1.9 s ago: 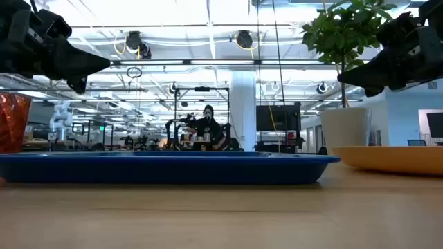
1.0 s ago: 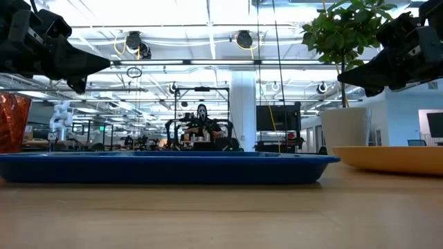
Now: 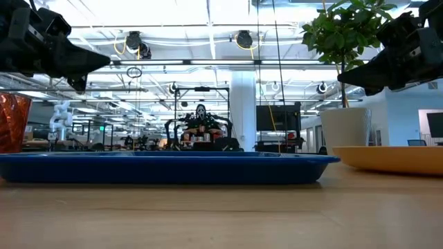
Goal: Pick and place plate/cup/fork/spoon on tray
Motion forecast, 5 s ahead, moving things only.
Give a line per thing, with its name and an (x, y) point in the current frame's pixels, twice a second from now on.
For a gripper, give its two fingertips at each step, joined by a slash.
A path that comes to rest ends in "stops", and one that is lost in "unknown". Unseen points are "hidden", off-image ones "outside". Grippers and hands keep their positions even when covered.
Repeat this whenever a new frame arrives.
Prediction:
orange textured cup: (6, 133) (6, 133) (6, 133) (6, 133) (6, 133) (6, 133) (6, 133) (0, 133) (1, 129) (24, 124) (101, 95)
robot's left gripper: (110, 61)/(110, 60) (109, 37)/(109, 36) (108, 13)/(107, 13) (101, 30)/(101, 30) (32, 84)/(32, 83) (30, 83)/(28, 83) (32, 100)/(4, 98) (19, 115)/outside (7, 114)/(6, 114) (33, 106)/(32, 106) (98, 84)/(98, 84)

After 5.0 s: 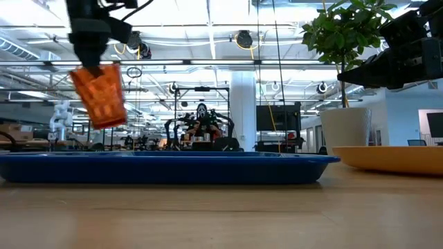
orange textured cup: (101, 95) (127, 121) (138, 130) (147, 135) (152, 135) (152, 135) (150, 135) stops
robot's left gripper: (98, 84)/(98, 84) (125, 106)/(125, 106) (141, 118)/(141, 118) (147, 121)/(147, 121) (150, 121)/(151, 122) (148, 121)/(149, 122) (142, 118)/(142, 120) (152, 98)/(152, 99) (192, 68)/(193, 66) (189, 88)/(187, 87) (177, 130)/(176, 130)
robot's right gripper: (341, 87)/(341, 87) (341, 87)/(341, 87) (341, 87)/(341, 87) (341, 87)/(341, 87) (341, 87)/(341, 87) (341, 87)/(341, 87) (341, 87)/(341, 87) (341, 87)/(341, 87) (341, 87)/(341, 87) (337, 49)/(337, 49) (337, 46)/(337, 46)

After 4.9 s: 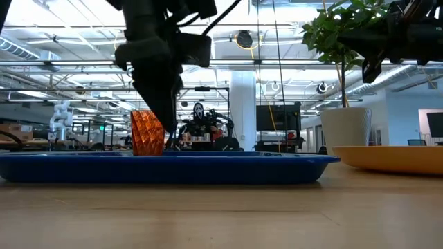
orange plate: (410, 160) (410, 160) (410, 160) (410, 160) (407, 160) (404, 160) (386, 150) (340, 135) (284, 131) (228, 128) (200, 132)
robot's left gripper: (172, 131)/(171, 130) (204, 58)/(205, 54) (176, 23)/(174, 16) (168, 22)/(165, 15) (166, 21)/(162, 14) (166, 22)/(162, 15) (166, 22)/(162, 16) (168, 22)/(164, 16) (167, 25)/(164, 19) stops
robot's right gripper: (337, 46)/(337, 46) (337, 45)/(337, 45) (315, 24)/(315, 24) (332, 113)/(329, 112) (348, 146)/(339, 142) (354, 160)/(346, 157) (352, 140)/(352, 140) (314, 106)/(314, 106) (270, 121)/(270, 121) (237, 124)/(237, 124) (219, 121)/(219, 121)

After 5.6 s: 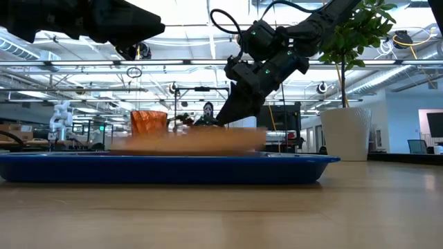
orange plate: (188, 143) (174, 143) (171, 142) (174, 151) stops
robot's left gripper: (163, 27)/(159, 21) (160, 29)/(155, 22) (160, 26)/(156, 19) (159, 30)/(155, 23) (160, 30)/(155, 23) (159, 32)/(154, 25) (159, 31)/(154, 25) (159, 31)/(154, 25) (159, 32)/(154, 26) (159, 33)/(154, 26) (149, 40)/(143, 32)
robot's right gripper: (217, 119)/(219, 123) (259, 129)/(259, 134) (210, 105)/(208, 110) (201, 163)/(201, 162) (195, 147)/(197, 146) (201, 155)/(203, 154) (193, 157)/(196, 156) (192, 153)/(194, 152) (193, 153)/(197, 151) (192, 150)/(195, 150) (212, 111)/(215, 107)

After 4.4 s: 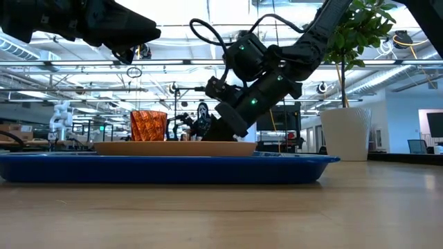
orange textured cup: (148, 136) (148, 136) (148, 136) (148, 136) (148, 136) (148, 136) (157, 136) (178, 136) (197, 136) (230, 136) (243, 135)
orange plate: (175, 153) (175, 153) (175, 153) (175, 153) (169, 153) (162, 153) (158, 153) (159, 153) (167, 153) (184, 153) (186, 153)
blue tray: (163, 167) (163, 167) (163, 167) (163, 167) (157, 168) (149, 168) (142, 169) (145, 169) (161, 169) (187, 172) (188, 177)
robot's left gripper: (159, 32)/(154, 26) (156, 36)/(151, 30) (137, 56)/(132, 50) (125, 84)/(118, 80) (98, 79)/(87, 71) (100, 78)/(89, 72) (99, 82)/(89, 76) (97, 80)/(86, 75) (96, 83)/(85, 79) (91, 89)/(80, 87) (19, 99)/(2, 94)
robot's right gripper: (194, 153)/(198, 152) (206, 112)/(209, 107) (232, 125)/(235, 124) (245, 138)/(247, 137) (226, 153)/(228, 151) (236, 161)/(236, 160) (252, 167)/(253, 166) (285, 174)/(286, 174) (306, 172)/(307, 171) (358, 181)/(360, 181) (381, 181)/(382, 181)

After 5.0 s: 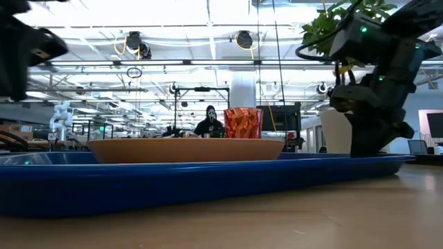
orange textured cup: (243, 135) (251, 135) (259, 136) (270, 136) (282, 135) (289, 135) (291, 133) (294, 134) (296, 135) (298, 135) (300, 135)
orange plate: (186, 153) (188, 153) (190, 153) (189, 153) (191, 152) (199, 152) (206, 149) (211, 150) (216, 152) (219, 152) (221, 152)
blue tray: (188, 177) (195, 174) (202, 171) (208, 168) (215, 168) (226, 168) (235, 165) (239, 167) (244, 168) (248, 169) (251, 169)
robot's left gripper: (19, 99)/(2, 94) (5, 158)/outside (55, 167)/(51, 171) (81, 161)/(80, 165) (87, 159)/(88, 163) (90, 161)/(90, 164) (93, 162)/(93, 165) (94, 162)/(94, 165) (95, 163)/(95, 166) (96, 162)/(95, 166) (101, 162)/(101, 165)
robot's right gripper: (381, 181)/(382, 181) (383, 182)/(384, 182) (376, 179)/(377, 179) (392, 181)/(394, 182) (401, 172)/(402, 175) (402, 162)/(404, 168) (402, 151)/(403, 157) (403, 148)/(409, 159) (425, 165)/(438, 174) (439, 145)/outside (361, 88)/(360, 102)

